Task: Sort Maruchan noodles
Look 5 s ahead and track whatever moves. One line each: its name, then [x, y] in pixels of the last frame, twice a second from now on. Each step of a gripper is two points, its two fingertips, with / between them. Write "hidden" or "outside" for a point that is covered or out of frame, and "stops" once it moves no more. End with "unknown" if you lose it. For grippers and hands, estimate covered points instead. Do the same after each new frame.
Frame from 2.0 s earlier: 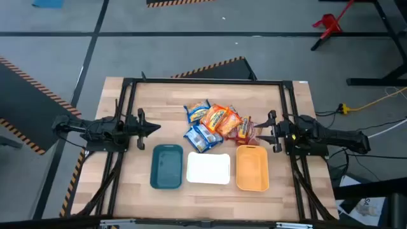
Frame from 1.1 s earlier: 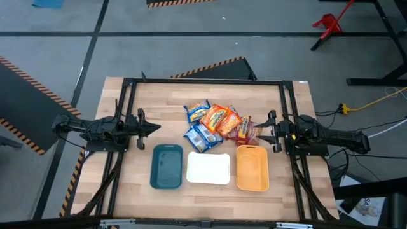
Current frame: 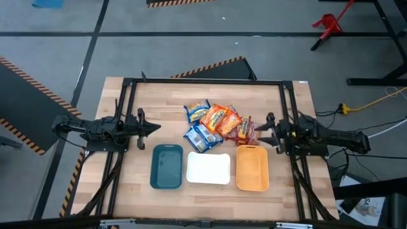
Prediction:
robot's left gripper: [161, 126]/[161, 126] [155, 117]/[155, 117] [140, 94]/[140, 94] [136, 90]/[136, 90] [152, 82]/[154, 86] [173, 81]/[179, 89] [186, 90]/[187, 99] [188, 101]/[188, 109] [188, 106]/[188, 114] [192, 112]/[191, 117] [191, 114]/[191, 115]
robot's right gripper: [257, 139]/[255, 131] [262, 112]/[260, 110] [264, 104]/[263, 104] [261, 107]/[261, 106] [263, 105]/[264, 103] [260, 108]/[262, 106] stops

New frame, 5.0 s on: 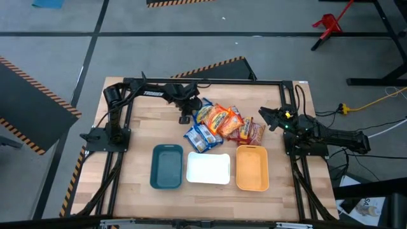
blue noodle packet: [204, 112] [196, 107] [186, 116] [174, 141] [172, 156] [173, 161] [173, 163] stops
orange noodle packet: [216, 118] [210, 113] [207, 111] stops
robot's left gripper: [191, 114]/[191, 115] [186, 110]/[186, 110] [173, 122]/[173, 122] [163, 153]/[163, 153] [160, 168]/[160, 168] [161, 170]/[161, 170] [163, 172]/[163, 173] [163, 173]/[163, 173] [163, 172]/[163, 172] [164, 172]/[165, 172] [164, 174]/[167, 177]

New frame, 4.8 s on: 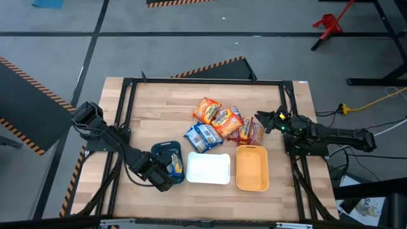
robot's left gripper: [165, 172]/[166, 173] [164, 174]/[168, 178] [172, 145]/[175, 151] [192, 129]/[191, 136] [200, 128]/[199, 135] [199, 125]/[198, 132] [200, 122]/[197, 132] [200, 124]/[197, 134] [200, 124]/[199, 131] [200, 128]/[200, 129] [198, 131]/[198, 131]

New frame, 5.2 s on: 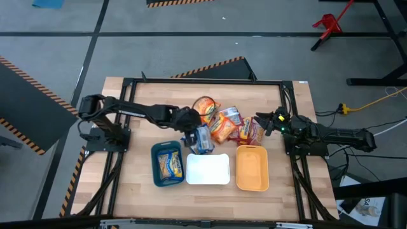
blue noodle packet: [203, 137] [196, 132] [180, 136] [172, 153] [169, 152] [169, 153] [171, 154] stops
robot's left gripper: [198, 129]/[198, 129] [189, 128]/[189, 128] [179, 146]/[179, 146] [177, 157]/[177, 157] [176, 157]/[176, 157] [177, 159]/[177, 159] [180, 160]/[180, 160] [183, 161]/[183, 161] [183, 159]/[183, 159] [183, 162]/[183, 162] [175, 168]/[175, 168]

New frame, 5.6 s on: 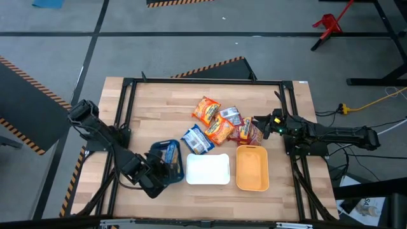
robot's left gripper: [171, 170]/[172, 170] [168, 171]/[169, 171] [157, 170]/[158, 170] [150, 173]/[151, 173] [152, 168]/[152, 168] [153, 160]/[153, 160] [155, 162]/[155, 162] [165, 166]/[165, 166] [164, 159]/[164, 159] [157, 163]/[157, 163] [165, 158]/[165, 158]

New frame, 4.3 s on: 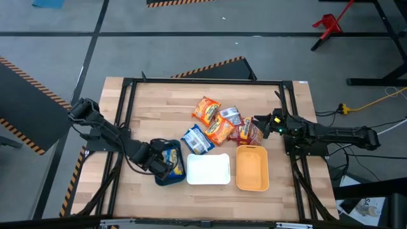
blue noodle packet: [197, 140] [197, 140] [197, 140] [197, 140] [197, 140] [197, 140] [197, 141] [197, 142] [197, 142] [194, 131] [189, 123]
robot's left gripper: [159, 162]/[159, 162] [161, 162]/[161, 162] [165, 143]/[166, 143] [184, 127]/[186, 130] [192, 117]/[197, 124] [189, 122]/[197, 128] [193, 128]/[200, 133] [195, 132]/[199, 135] [198, 132]/[198, 132] [202, 122]/[202, 122] [196, 115]/[196, 115]

